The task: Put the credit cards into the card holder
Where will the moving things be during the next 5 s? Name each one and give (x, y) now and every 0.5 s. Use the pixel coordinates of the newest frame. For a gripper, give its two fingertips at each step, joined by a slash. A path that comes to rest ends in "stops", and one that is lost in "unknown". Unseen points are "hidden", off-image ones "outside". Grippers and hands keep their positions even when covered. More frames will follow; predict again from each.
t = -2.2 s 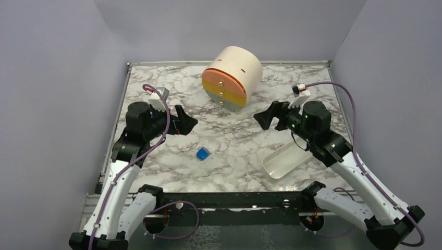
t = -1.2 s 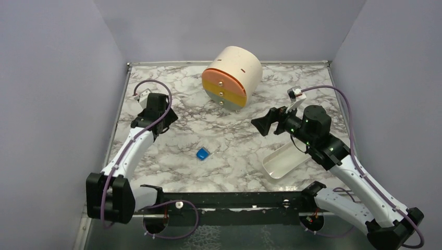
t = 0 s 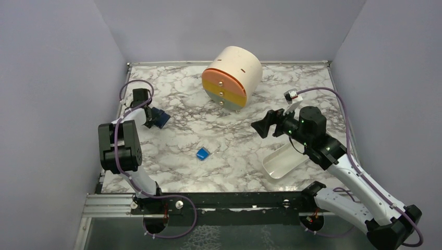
dark blue card holder: (160, 117) (188, 118) (198, 124) (205, 130) (212, 136) (222, 143) (229, 150) stops
robot's left gripper: (154, 124)/(156, 120) (181, 124)/(184, 122) (195, 138)/(201, 136) (195, 138)/(203, 136) (206, 136)/(206, 136) (216, 142)/(216, 142) (224, 147)/(224, 147) stops
robot's right gripper: (252, 124)/(268, 118) (253, 124)/(270, 119) (254, 126)/(270, 122) (255, 126)/(271, 123) (251, 130)/(263, 128) (238, 137)/(244, 137) (225, 150)/(231, 150) (227, 149)/(233, 149) (230, 151)/(236, 150) (233, 150)/(237, 150) (240, 147)/(241, 147)

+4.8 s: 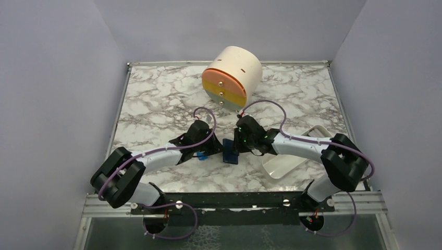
robot's left gripper: (224, 149)/(224, 149) (224, 149)/(224, 149) (224, 150)/(224, 150) (217, 146)/(226, 144) (214, 144)/(226, 142) (216, 147)/(227, 146) stops
robot's right gripper: (234, 148)/(236, 148) (244, 148)/(245, 148) (244, 150)/(246, 149) (244, 143)/(245, 143) (239, 141)/(240, 141) (239, 142)/(239, 141) (237, 140)/(238, 140) (244, 146)/(245, 146) (250, 145)/(251, 145) (253, 146)/(254, 145) (255, 147)/(256, 147)

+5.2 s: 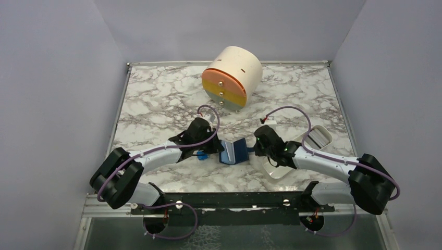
robot's right gripper: (255, 147)/(256, 147) (245, 138)/(254, 138) (233, 141)/(243, 139) (228, 154)/(235, 152) (230, 155)/(234, 154) (225, 154)/(235, 152) (225, 157)/(233, 156) (225, 158)/(234, 157) (222, 157)/(231, 156) stops

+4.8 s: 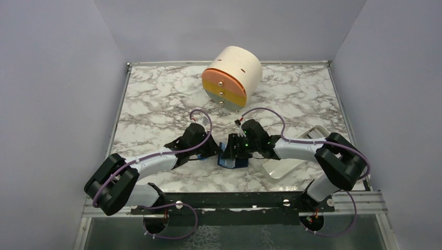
robot's right gripper: (222, 157)/(230, 156) (222, 157)/(231, 156) (223, 158)/(230, 157) (224, 157)/(231, 157) (231, 155)/(237, 154) (237, 145)/(244, 144) (232, 146)/(237, 145) (234, 150)/(238, 149) (237, 143)/(243, 142) (251, 139)/(261, 138) (274, 129)/(285, 125)

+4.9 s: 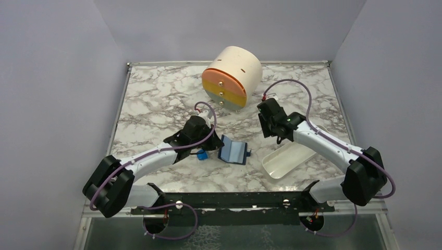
dark blue card holder: (233, 151) (233, 154) (233, 157) (232, 160) stops
robot's left gripper: (223, 144)/(223, 144) (222, 147)/(222, 147) (223, 149)/(223, 149) (222, 153)/(222, 153) stops
robot's right gripper: (269, 130)/(279, 128) (291, 124)/(302, 119) (301, 133)/(313, 127) (301, 130)/(311, 123) (307, 139)/(317, 131) (300, 140)/(310, 132) (297, 135)/(308, 128) (303, 139)/(314, 132) (306, 138)/(316, 131) (310, 135)/(314, 132) (312, 133)/(314, 132)

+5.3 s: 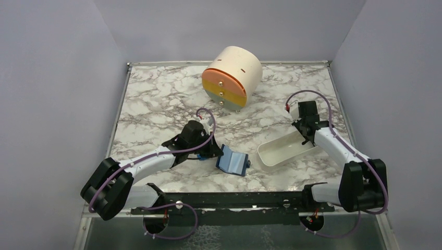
dark blue card holder: (233, 161) (233, 161) (233, 157) (233, 153) (230, 153) (227, 155) stops
grey credit card with black stripe: hidden (313, 137) (298, 130) (280, 123) (261, 131) (242, 144) (238, 149) (238, 153) (237, 153) (233, 153) (232, 154)
robot's left gripper: (223, 153)/(223, 153) (223, 153)/(223, 153) (224, 149)/(224, 149) (223, 146)/(223, 146) (218, 149)/(220, 149) (215, 151)/(216, 151) (211, 154)/(213, 153) stops
robot's right gripper: (311, 132)/(312, 131) (310, 127)/(311, 127) (310, 107)/(311, 107) (282, 112)/(282, 112) (267, 125)/(267, 125) (242, 136)/(243, 136) (235, 145)/(236, 145) (236, 146)/(237, 146) (233, 144)/(234, 144) (231, 146)/(232, 146) (230, 147)/(231, 147)

